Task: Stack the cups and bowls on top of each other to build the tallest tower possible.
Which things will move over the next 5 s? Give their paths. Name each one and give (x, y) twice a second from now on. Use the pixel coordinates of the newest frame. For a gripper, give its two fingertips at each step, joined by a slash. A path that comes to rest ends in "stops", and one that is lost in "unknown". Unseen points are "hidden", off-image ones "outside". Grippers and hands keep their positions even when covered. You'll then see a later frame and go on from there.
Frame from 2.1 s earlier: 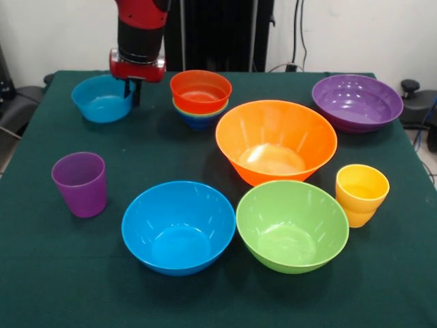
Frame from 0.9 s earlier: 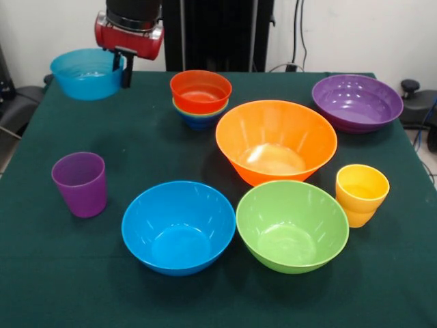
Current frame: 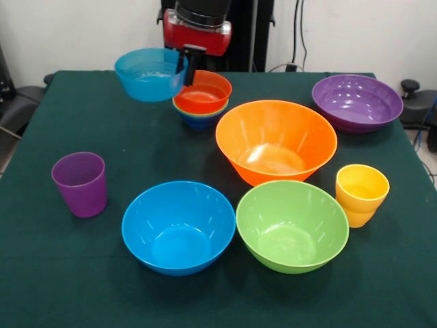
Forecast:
small translucent blue bowl: (152, 74) (170, 70) (174, 68) (184, 74) (188, 78) (188, 76) (189, 72) (191, 71) stops
gripper: (188, 87)/(188, 87) (207, 82)/(207, 82) (205, 80)/(205, 80) (214, 87)/(214, 87) (216, 91)/(216, 91) (216, 88)/(216, 88) (216, 85)/(216, 85) (219, 85)/(219, 85) stops

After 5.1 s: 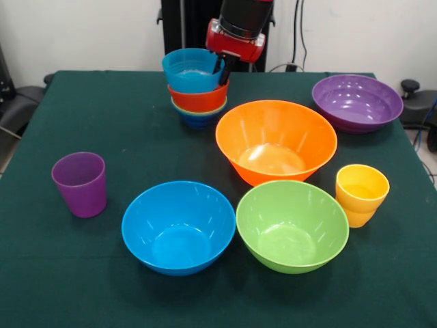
small translucent blue bowl: (193, 70) (193, 70) (194, 70) (197, 70) (198, 72) (199, 74) stops
gripper: (221, 85)/(221, 85) (221, 85)/(221, 85) (222, 85)/(222, 85) (225, 86)/(225, 86) (227, 87)/(227, 87) (228, 88)/(228, 88) stops

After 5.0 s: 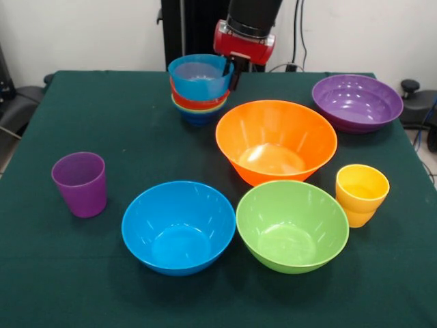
small translucent blue bowl: (201, 77) (198, 73) (193, 74) (190, 74) (190, 74) (191, 74) (193, 73) (193, 75) (193, 80) stops
gripper: (230, 90)/(230, 90) (228, 87)/(228, 87) (222, 88)/(222, 88) (217, 89)/(217, 89) (216, 88)/(216, 88) (219, 87)/(219, 87) (220, 87)/(220, 87) (221, 89)/(221, 89) (221, 95)/(221, 95) stops

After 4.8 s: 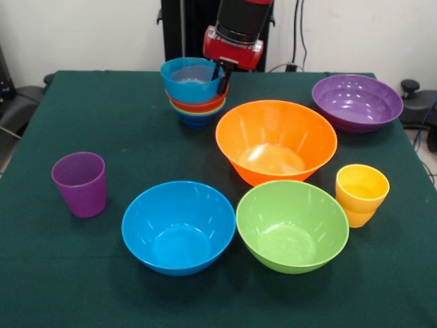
small translucent blue bowl: (192, 80) (192, 78) (193, 75) (194, 76) (196, 79) (196, 80) (196, 81) (196, 81) (200, 80) (204, 80) (203, 79)
small red bowl: (197, 90) (197, 90) (197, 90) (199, 90) (200, 90) (200, 90) (200, 90) (200, 90) (203, 91) (207, 91) (207, 91)
gripper: (219, 94)/(219, 94) (220, 92)/(220, 92) (221, 89)/(221, 89) (223, 88)/(223, 88) (224, 90)/(224, 90) (223, 92)/(223, 92) (223, 92)/(223, 92) (223, 92)/(223, 92) (223, 92)/(223, 92) (231, 94)/(211, 88) (231, 94)/(211, 88)

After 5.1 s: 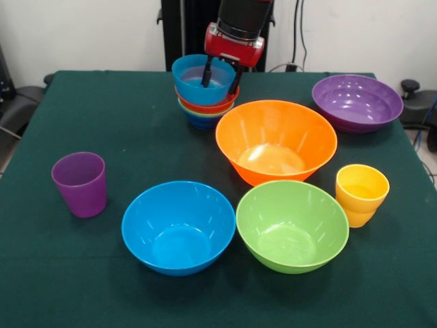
small translucent blue bowl: (203, 79) (203, 79) (206, 79) (210, 85) stops
gripper: (231, 94)/(211, 88) (231, 94)/(211, 88) (234, 94)/(214, 88) (250, 96)/(228, 91) (253, 97)/(231, 92) (249, 99)/(229, 94) (247, 102)/(228, 97) (247, 104)/(228, 99) (246, 106)/(227, 101) (246, 105)/(227, 101) (243, 91)/(223, 85)

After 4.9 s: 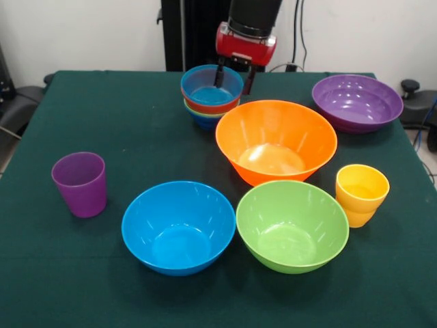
gripper: (243, 89)/(222, 84) (237, 77)/(215, 70) (237, 78)/(215, 71) (239, 83)/(216, 77) (243, 86)/(218, 79) (247, 89)/(220, 82) (240, 115)/(209, 106) (234, 169)/(199, 158) (259, 193)/(224, 183) (283, 195)/(250, 188) (282, 193)/(252, 186)

